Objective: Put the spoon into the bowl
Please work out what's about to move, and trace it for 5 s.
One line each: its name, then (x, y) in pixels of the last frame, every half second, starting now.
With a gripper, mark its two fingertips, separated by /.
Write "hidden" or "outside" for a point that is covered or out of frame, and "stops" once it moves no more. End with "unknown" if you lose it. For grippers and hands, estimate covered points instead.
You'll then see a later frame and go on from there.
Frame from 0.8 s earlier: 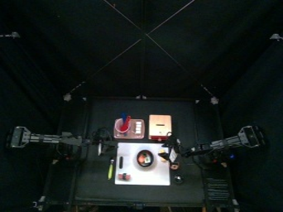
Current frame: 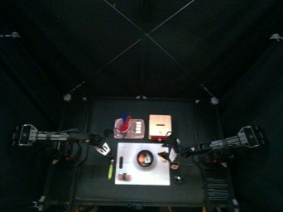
green-handled spoon: (111, 169) (111, 169) (111, 169) (111, 168) (114, 163) (122, 159) (130, 164) (134, 159) (134, 158) (135, 157) (137, 157)
robot's left gripper: (110, 149)/(114, 155) (106, 162)/(113, 165) (106, 168)/(114, 172) (107, 172)/(113, 176) (108, 169)/(113, 173) (117, 157)/(121, 160) (124, 165)/(127, 169) (130, 161)/(132, 164) (130, 164)/(133, 166) (131, 160)/(134, 162) (135, 159)/(138, 161)

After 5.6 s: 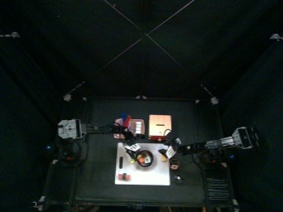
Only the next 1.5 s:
robot's left gripper: (135, 158)/(138, 161) (135, 156)/(140, 160) (137, 145)/(139, 152) (126, 144)/(125, 154)

